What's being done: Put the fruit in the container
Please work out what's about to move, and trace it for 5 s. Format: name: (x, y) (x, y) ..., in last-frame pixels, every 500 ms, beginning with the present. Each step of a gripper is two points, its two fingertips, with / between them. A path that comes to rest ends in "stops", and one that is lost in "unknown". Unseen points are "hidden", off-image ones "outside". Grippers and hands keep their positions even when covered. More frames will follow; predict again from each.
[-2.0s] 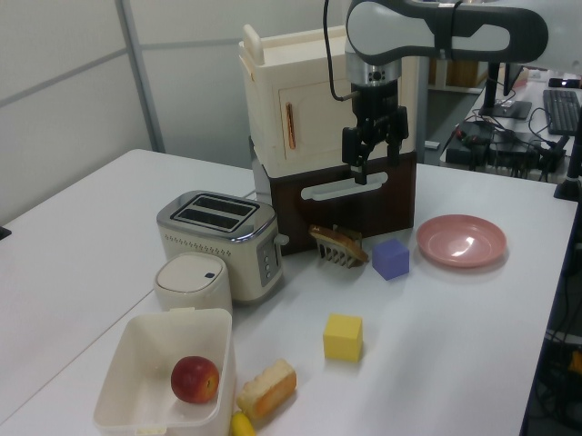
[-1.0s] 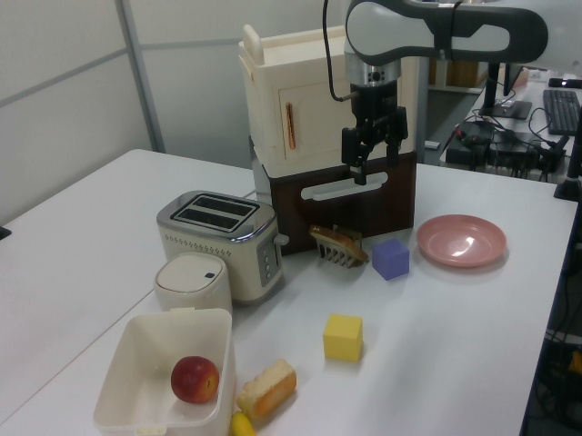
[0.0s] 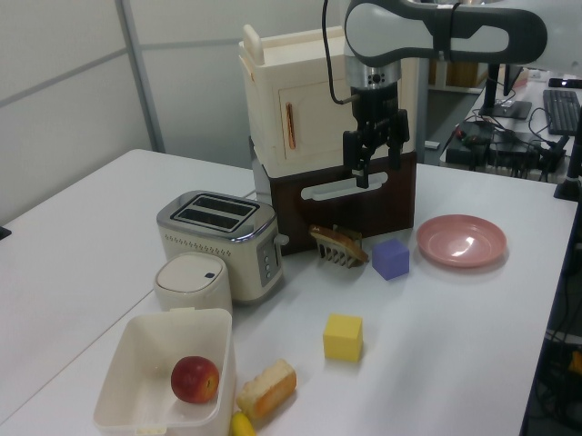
gripper: (394, 170)/(364, 187) (392, 174)/(363, 194) (383, 186)/(356, 207) (370, 216)/(347, 239) (355, 240)/(334, 265) (359, 233)/(338, 258) (360, 233)/(338, 257) (338, 261)/(319, 287) (292, 359)/(276, 403) (290, 405)/outside (294, 392)/(268, 433)

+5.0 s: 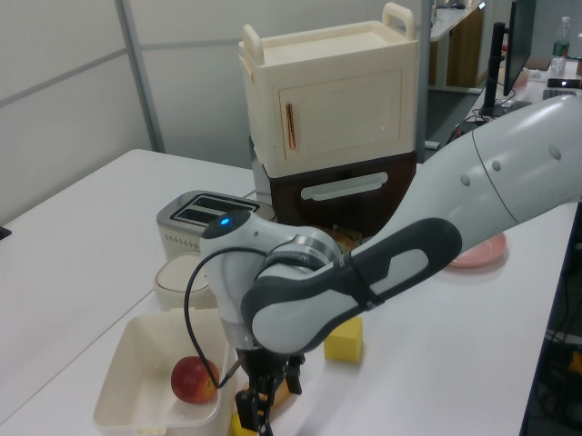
yellow banana: (243, 426) (243, 426) (243, 426) (243, 426) (243, 426) (243, 426) (243, 426) (243, 426) (243, 426) (252, 429) (310, 389)
small bread loaf: (267, 390) (267, 390) (267, 390) (267, 390) (267, 390) (267, 390) (267, 390) (267, 390) (268, 390) (271, 389) (287, 372)
gripper: (295, 394)/(268, 434) (283, 419)/outside (272, 427)/outside (276, 425)/outside (268, 416)/outside (276, 407)/(233, 433) (288, 406)/(245, 426) (286, 428)/outside outside outside (302, 391)/(289, 400)

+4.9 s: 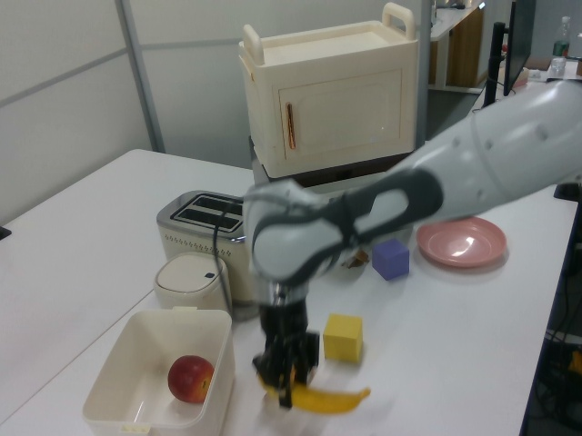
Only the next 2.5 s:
yellow banana: (314, 398) (273, 312) (202, 331) (170, 394) (164, 408) (164, 408)
gripper: (299, 405)/(286, 414) (266, 311)/(251, 315) (194, 317)/(174, 317) (205, 322)/(154, 324) (278, 267)/(236, 285) (364, 194)/(335, 215)

